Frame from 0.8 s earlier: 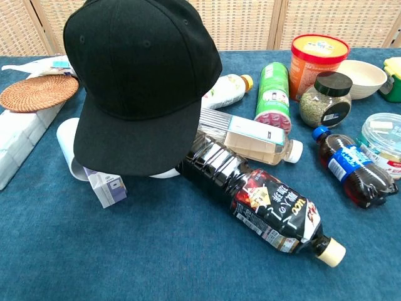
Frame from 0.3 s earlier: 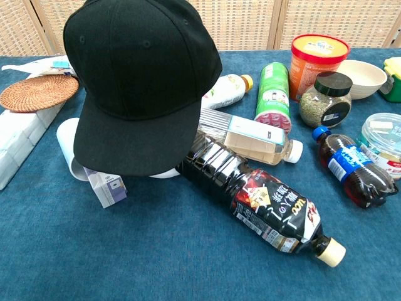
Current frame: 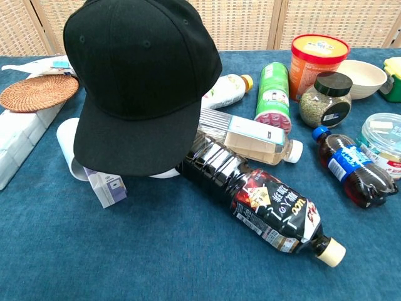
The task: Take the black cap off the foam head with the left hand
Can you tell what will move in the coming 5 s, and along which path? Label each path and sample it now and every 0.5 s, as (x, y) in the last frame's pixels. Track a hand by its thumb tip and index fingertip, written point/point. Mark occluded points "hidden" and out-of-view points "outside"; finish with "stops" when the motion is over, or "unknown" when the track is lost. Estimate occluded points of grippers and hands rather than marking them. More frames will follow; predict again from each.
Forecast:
black baseball cap: (142, 82) (142, 82) (142, 82) (142, 82) (143, 80) (141, 73) (139, 66) (140, 58) (143, 49) (137, 6) (179, 1)
white foam head: (145, 87) (145, 87) (145, 87) (146, 87) (146, 86) (147, 85) (147, 83) (148, 80) (150, 78) (145, 83) (141, 88)
white bottle with yellow cap: (218, 95) (218, 95) (218, 95) (218, 95) (218, 95) (218, 95) (218, 95) (218, 95) (218, 95) (218, 95) (209, 89)
five-fingered robot hand: outside outside outside (85, 186)/(129, 142) (104, 170)/(134, 148) (103, 147)/(113, 146) (103, 125)/(100, 124) (104, 104)/(98, 100) (107, 82)/(99, 80) (118, 8)/(110, 4) outside

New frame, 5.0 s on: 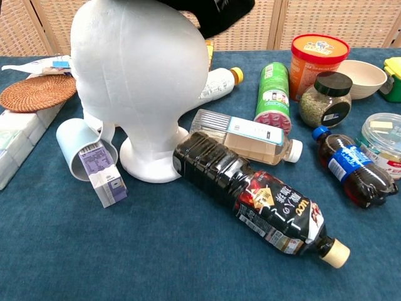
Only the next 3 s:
black baseball cap: (179, 1) hidden hidden (30, 31) (30, 43) (30, 48) (29, 51)
five-fingered robot hand: outside outside outside outside (12, 33)/(11, 23) (1, 22)/(19, 19) outside

